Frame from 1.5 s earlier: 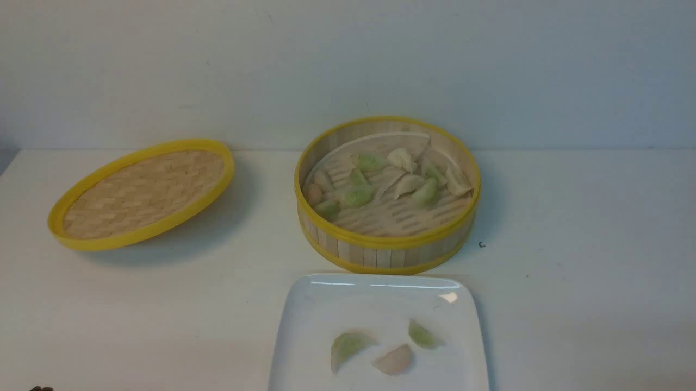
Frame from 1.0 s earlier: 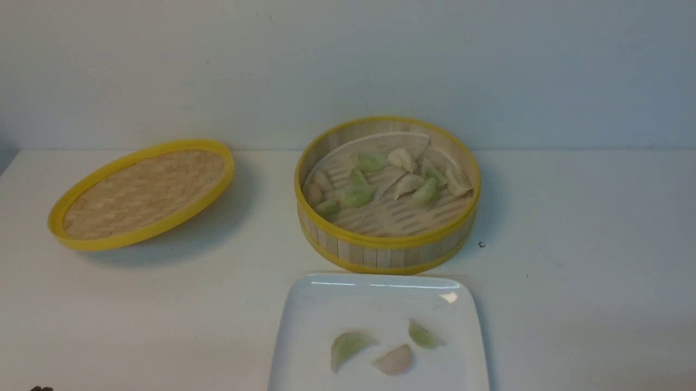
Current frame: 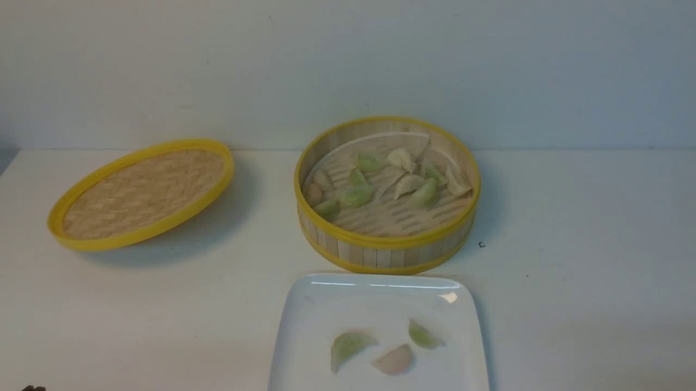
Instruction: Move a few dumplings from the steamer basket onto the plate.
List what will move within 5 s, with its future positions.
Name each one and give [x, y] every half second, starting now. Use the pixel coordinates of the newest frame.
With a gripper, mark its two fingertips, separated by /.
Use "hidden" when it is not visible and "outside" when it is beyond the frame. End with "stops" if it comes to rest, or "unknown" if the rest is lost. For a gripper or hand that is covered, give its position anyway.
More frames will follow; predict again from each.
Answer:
green dumpling: [357, 195] [357, 195] [357, 195] [357, 195] [357, 195] [357, 195] [356, 193] [354, 180] [351, 167] [295, 258] [271, 388]
robot's left gripper: outside [28, 350]/[28, 350] outside [20, 207]/[20, 207] [207, 189]/[207, 189] [331, 153]/[331, 153] [347, 171]/[361, 185] [348, 191]/[360, 203] [351, 160]/[361, 168] [316, 175]/[329, 182] outside
robot's right gripper: outside outside outside outside outside outside outside [694, 242]/[694, 242] stops

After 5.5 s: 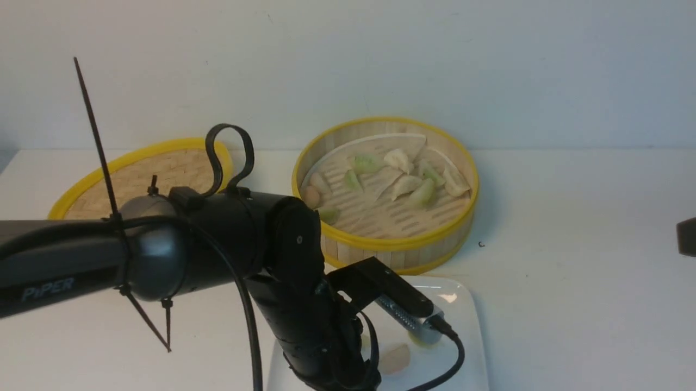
green dumpling: [424, 192] [424, 192] [424, 192] [424, 183] [423, 173] [423, 164] [364, 253] [317, 324] [321, 319] stops
robot's left gripper: [340, 388]/outside [339, 288]/[343, 292] [256, 223]/[256, 223] [199, 254]/[199, 254] [181, 240]/[181, 240] [179, 238]/[179, 238] [177, 237]/[177, 237] [179, 275]/[179, 275] [180, 275]/[180, 275] [175, 271]/[175, 271] [182, 223]/[182, 223]
robot's right gripper: [689, 240]/[689, 240] [647, 166]/[647, 166] [471, 169]/[477, 167] [406, 179]/[441, 177] [402, 192]/[434, 191] [405, 165]/[432, 162] [371, 173]/[403, 163] [298, 334]/[325, 314] [307, 323]/[334, 300] [326, 264]/[349, 243] outside

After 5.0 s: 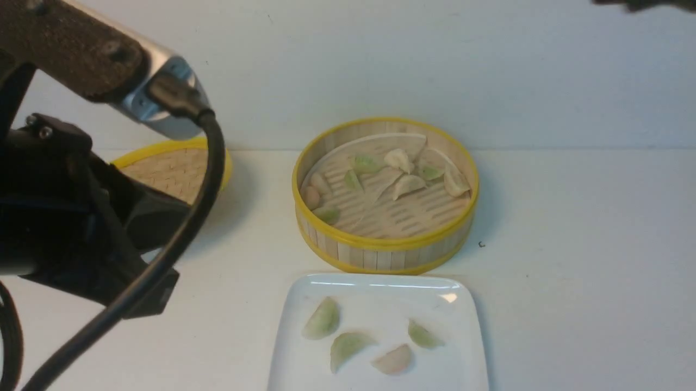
robot's left gripper: [182, 223]/[182, 223] [232, 144]/[232, 144] [245, 135]/[245, 135] [165, 135]/[165, 135] [147, 120]/[147, 120] [43, 235]/[43, 235] outside outside stops

